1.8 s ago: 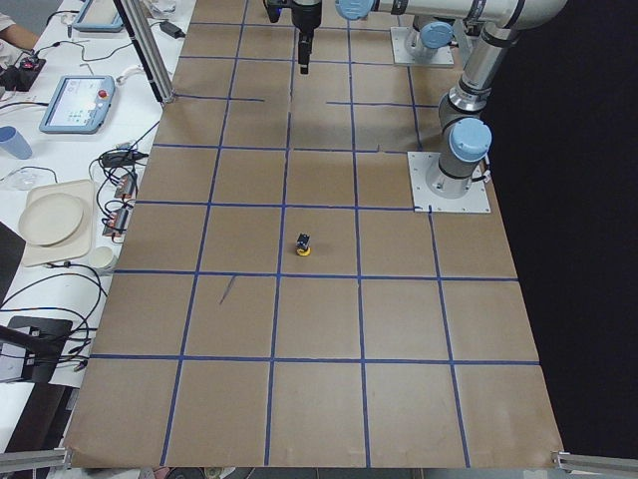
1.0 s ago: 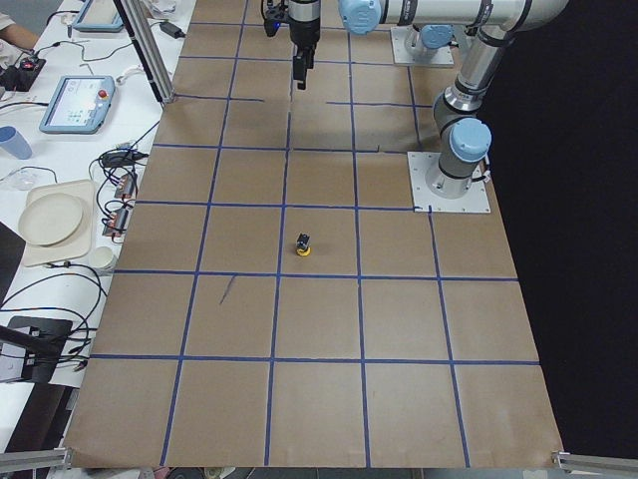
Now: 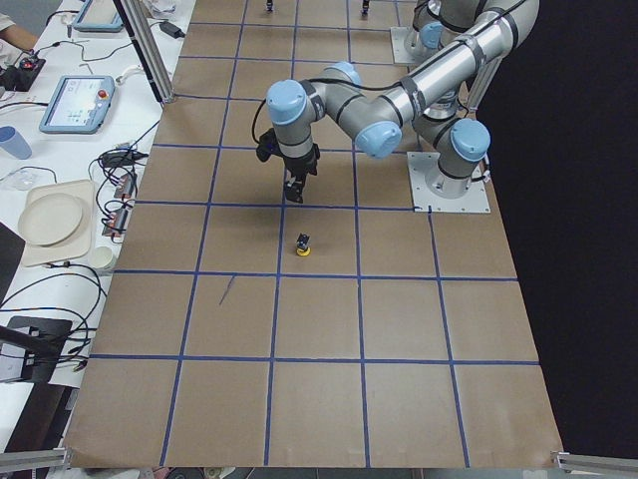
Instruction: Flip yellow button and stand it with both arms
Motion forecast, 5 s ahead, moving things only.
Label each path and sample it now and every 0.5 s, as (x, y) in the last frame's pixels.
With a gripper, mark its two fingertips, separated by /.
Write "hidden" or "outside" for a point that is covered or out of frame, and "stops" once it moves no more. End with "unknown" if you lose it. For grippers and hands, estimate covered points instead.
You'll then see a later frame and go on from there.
yellow push button with black body: (303, 244) (303, 244) (303, 244) (303, 244) (299, 236) (295, 228) hidden hidden hidden hidden hidden
robot's left gripper: (302, 201)/(314, 176) (297, 240)/(312, 217) (297, 248)/(312, 225) (300, 251)/(313, 230) (303, 247)/(309, 237) (297, 226)/(303, 216) (298, 148)/(303, 137) (300, 56)/(302, 43) outside outside outside

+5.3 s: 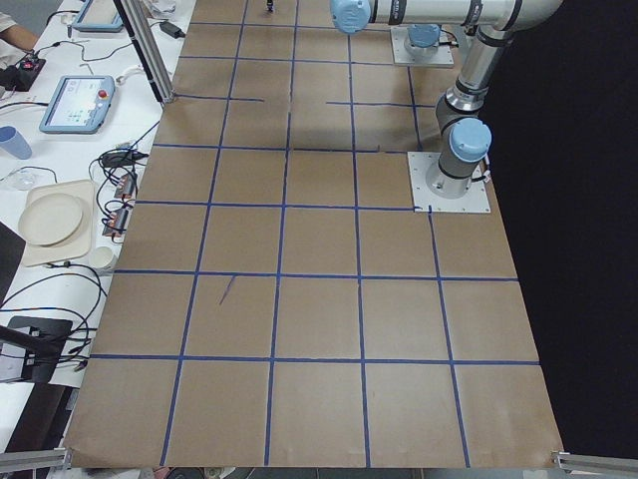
robot's left gripper: outside outside outside outside outside outside outside outside outside (291, 27)/outside (299, 57)/(301, 36)

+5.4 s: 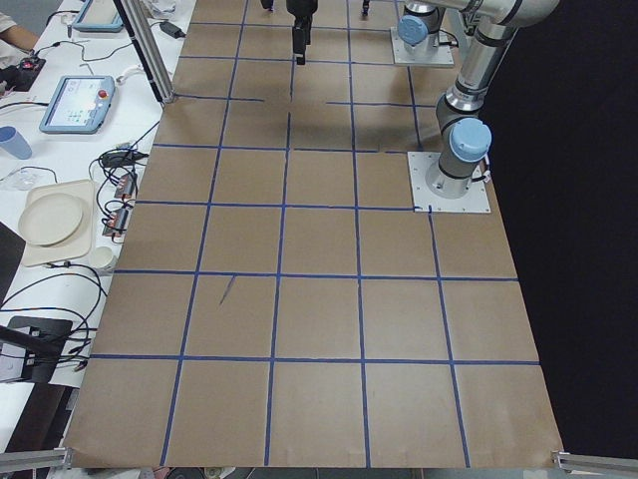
robot's right gripper: outside outside outside outside outside (325, 2)/(316, 2) (326, 3)/(315, 3) outside outside outside outside

